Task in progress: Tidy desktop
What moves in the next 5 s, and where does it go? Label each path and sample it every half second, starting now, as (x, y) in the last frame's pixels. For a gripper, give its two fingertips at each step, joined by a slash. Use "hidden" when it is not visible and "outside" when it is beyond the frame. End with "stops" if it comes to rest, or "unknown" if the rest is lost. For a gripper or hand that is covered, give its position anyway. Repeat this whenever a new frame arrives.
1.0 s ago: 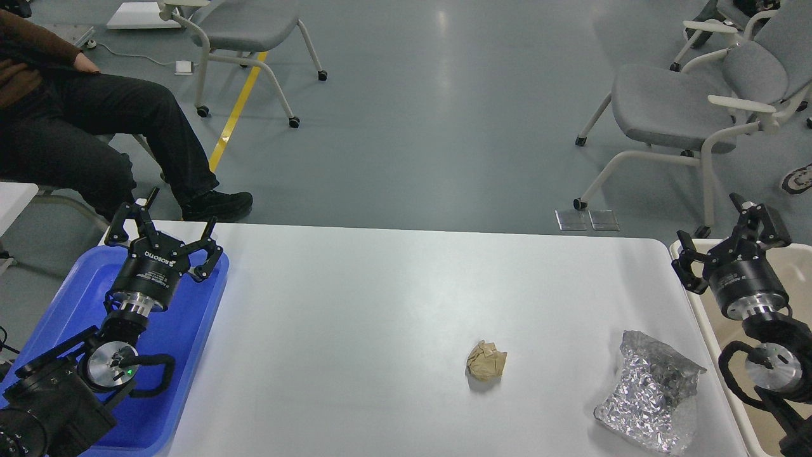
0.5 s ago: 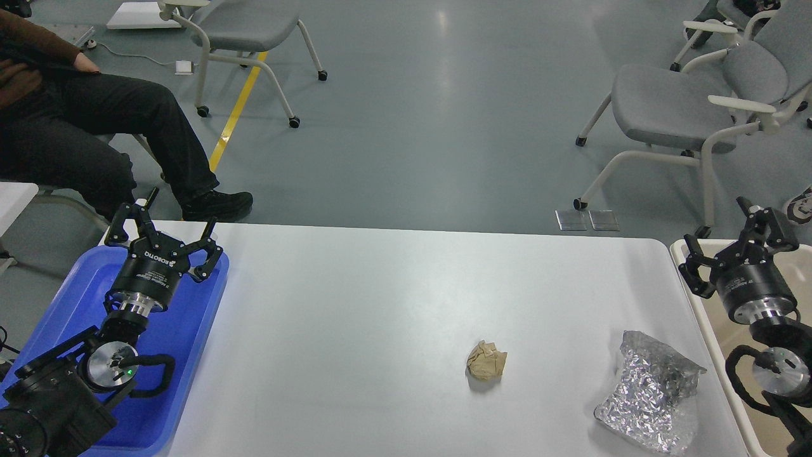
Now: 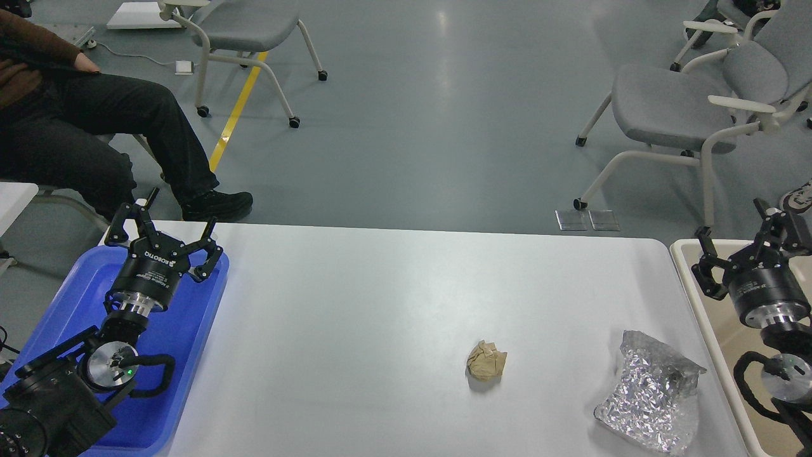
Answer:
crumpled silver foil bag: (651, 392) (651, 392) (651, 392) (651, 392) (651, 392) (651, 392) (651, 392) (651, 392) (651, 392) (660, 395) (656, 343)
robot's right gripper: (769, 200)/(717, 232) (767, 202)/(715, 233) (775, 212)/(724, 244) (767, 219)/(731, 258) (724, 262)/(740, 297) (733, 373)/(771, 394) (699, 395)/(738, 414) (670, 396)/(707, 414) (662, 395)/(693, 411) (680, 406)/(680, 406) (677, 369)/(677, 369)

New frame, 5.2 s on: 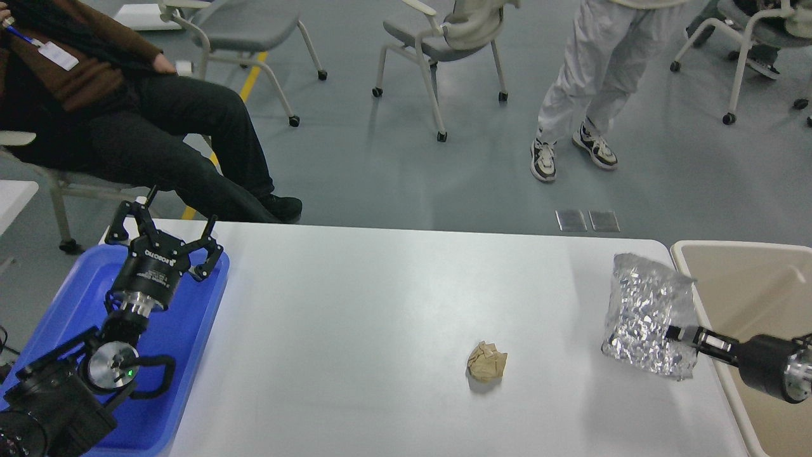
crumpled silver foil bag: (651, 316) (679, 234) (718, 159) (789, 210) (811, 293) (797, 327) (769, 358) (741, 385) hidden hidden hidden
robot's right gripper: (669, 337)/(669, 337) (672, 242)/(672, 242) (725, 168)/(725, 168) outside outside outside outside outside outside outside outside

